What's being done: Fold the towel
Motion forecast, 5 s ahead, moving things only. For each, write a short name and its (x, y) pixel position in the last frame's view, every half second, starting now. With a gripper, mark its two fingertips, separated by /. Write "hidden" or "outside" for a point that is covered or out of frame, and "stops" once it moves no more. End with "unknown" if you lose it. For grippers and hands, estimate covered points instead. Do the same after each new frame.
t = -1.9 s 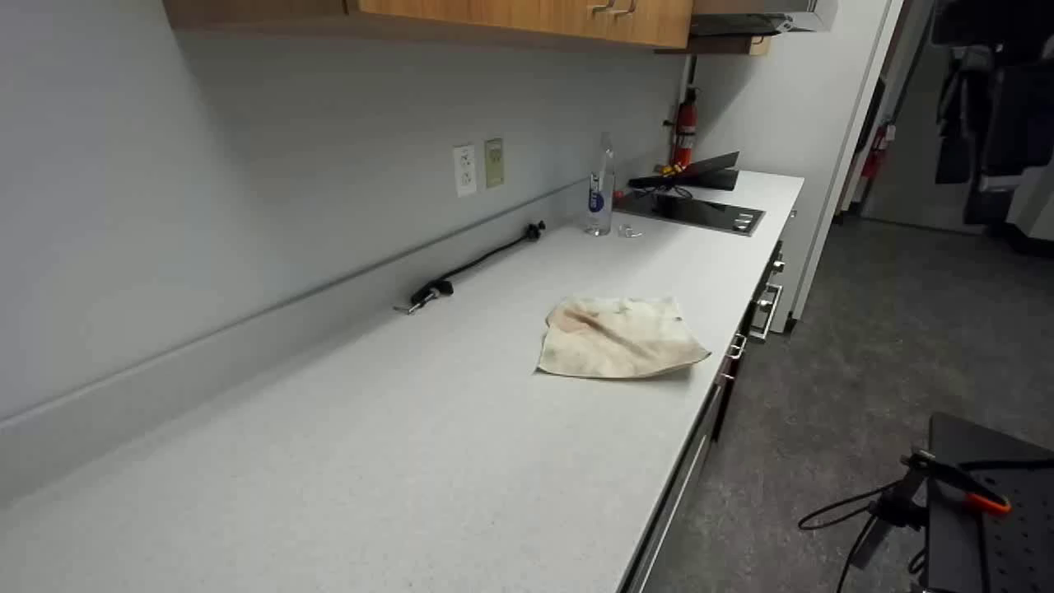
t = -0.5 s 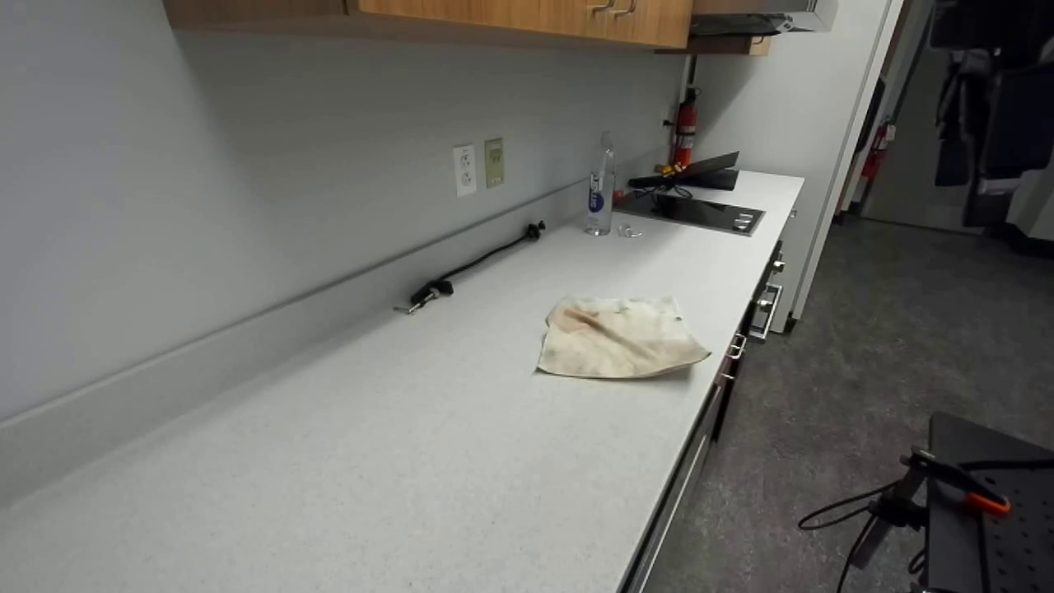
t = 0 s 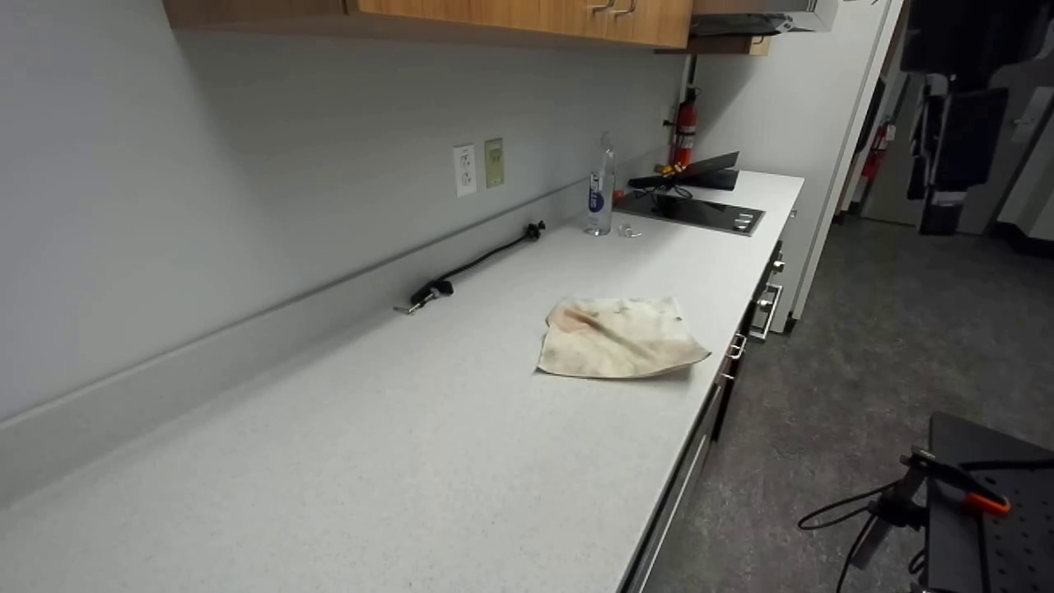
gripper: (922, 194)/(935, 227) (859, 246)/(833, 274) (840, 283)/(797, 308) (840, 284)/(797, 308) (787, 301)/(736, 306) (748, 339)/(694, 329) (726, 360)/(675, 338) (708, 359)/(668, 338) (691, 356)/(678, 348) (692, 358)/(691, 358) (720, 371)/(720, 371)

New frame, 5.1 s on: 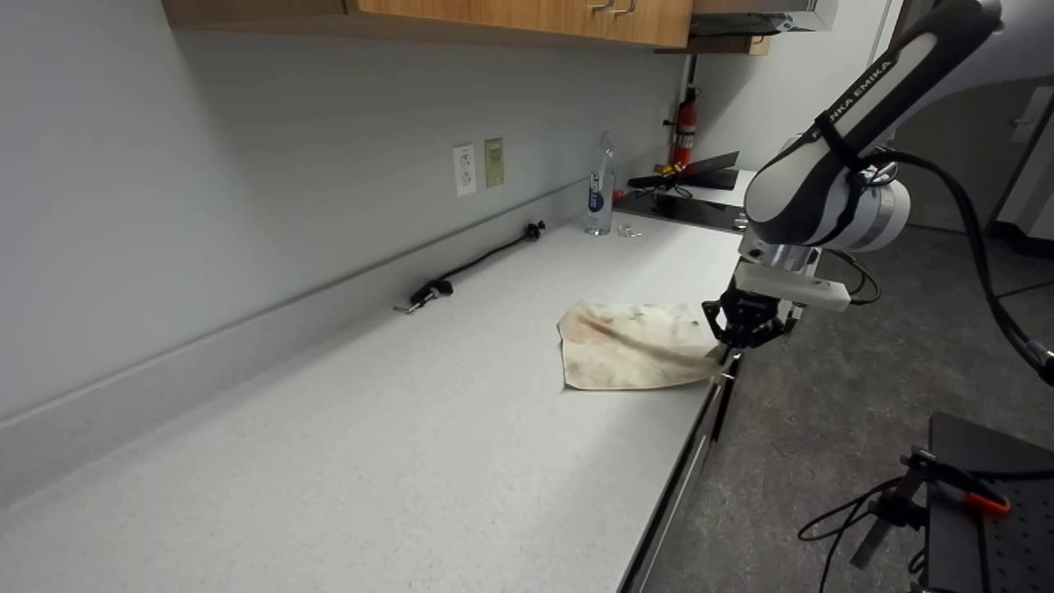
stained beige towel: (637, 348) (626, 344) (615, 341) stops
gripper: (725, 363)/(724, 363) (706, 312)/(705, 312) (644, 292)/(643, 292) (610, 337)/(609, 337) (615, 377)/(614, 377) (613, 344)/(612, 344) (591, 337)/(590, 337) (584, 356)/(578, 356) (605, 356)/(570, 361) (628, 347)/(577, 351) (660, 344)/(610, 335)

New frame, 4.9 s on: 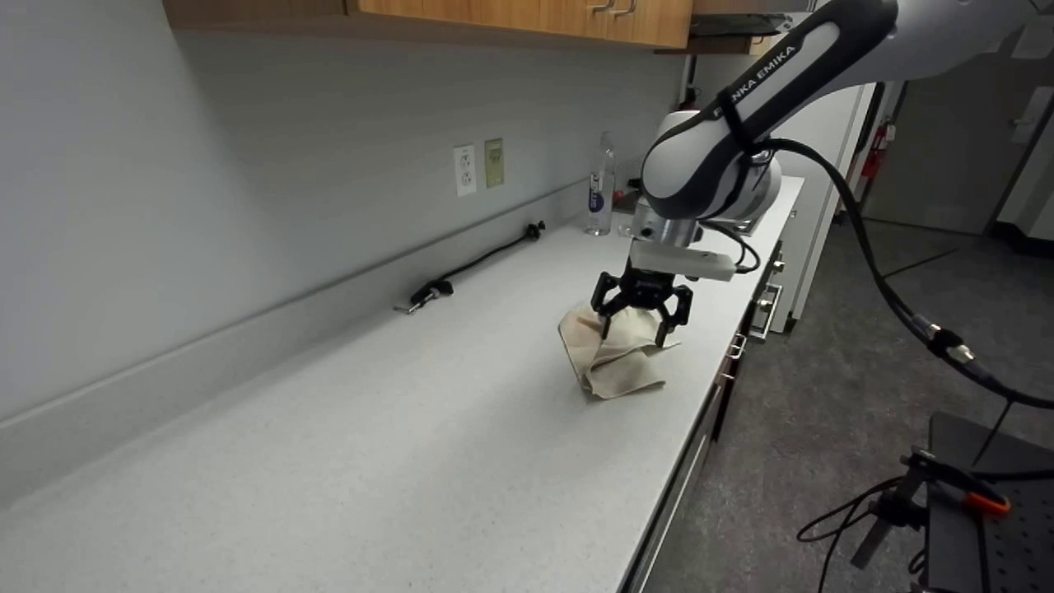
gripper: (657, 344)/(606, 338) (672, 341)/(627, 320) (658, 344)/(616, 317) (659, 357)/(617, 330) (661, 355)/(620, 328) (653, 339)/(616, 309) (644, 350)/(607, 319) (645, 358)/(607, 327) (651, 354)/(614, 324) (657, 350)/(620, 321) (655, 346)/(630, 327)

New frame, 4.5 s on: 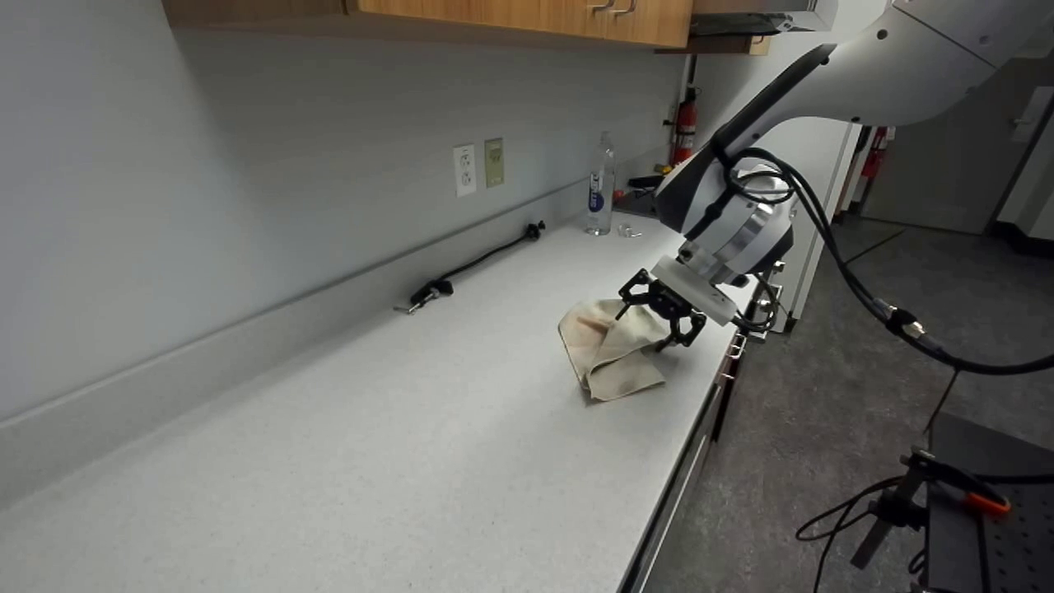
gripper: (658, 349)/(621, 320) (655, 345)/(631, 328) (644, 337)/(643, 336) (653, 322)/(652, 321) (639, 290)/(638, 289) (604, 272)/(603, 271) (585, 281)/(575, 278) (604, 286)/(570, 275) (612, 308)/(567, 293) (636, 340)/(588, 324) (656, 359)/(609, 341)

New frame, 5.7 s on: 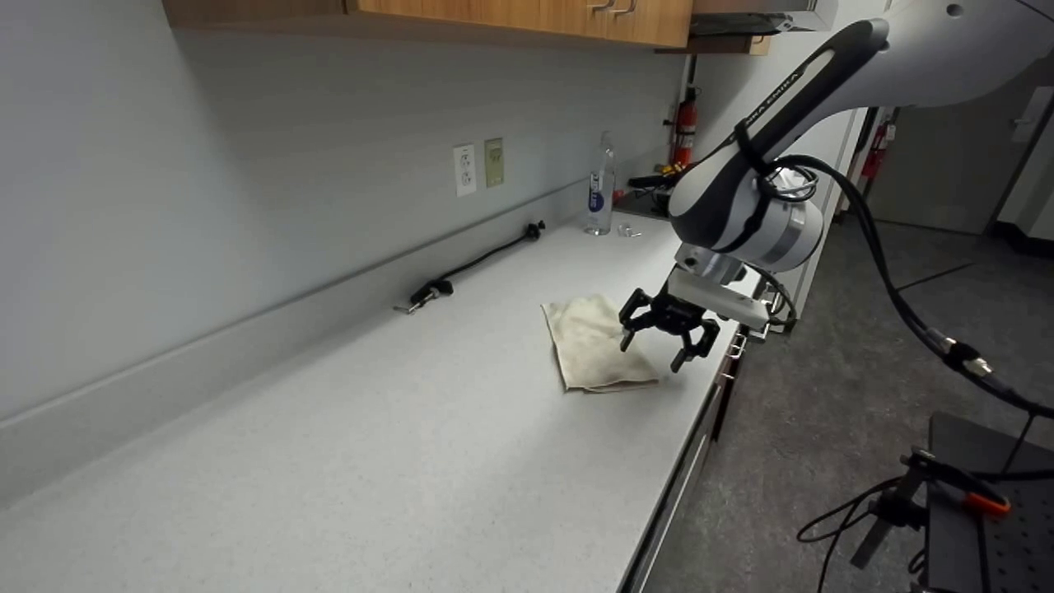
gripper: (673, 369)/(626, 351) (667, 367)/(620, 348) (659, 372)/(613, 354) (649, 373)/(607, 355) (643, 372)/(612, 360) (638, 372)/(627, 368) (629, 372)/(627, 372) (617, 385)/(615, 384) (627, 338)/(625, 337) (642, 331)/(641, 330) (632, 323)/(631, 322)

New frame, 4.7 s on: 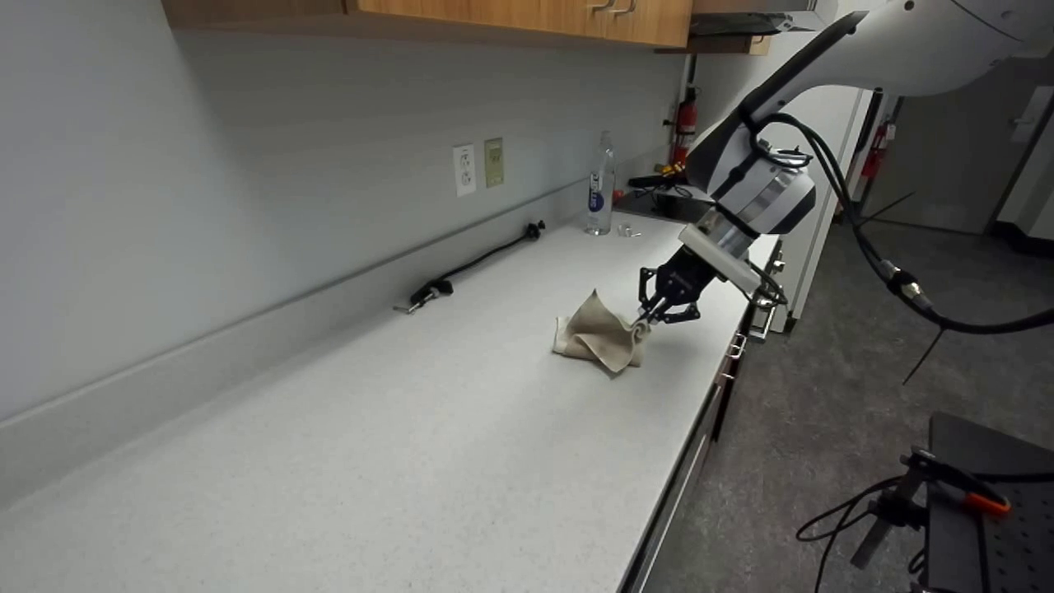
gripper: (639, 332)/(637, 331) (633, 317)/(624, 309) (647, 320)/(616, 297) (642, 316)/(602, 291) (629, 317)/(588, 291) (625, 329)/(582, 304) (631, 344)/(588, 319) (617, 345)/(597, 335) (614, 349)/(614, 349) (618, 326)/(618, 326) (613, 310)/(612, 310)

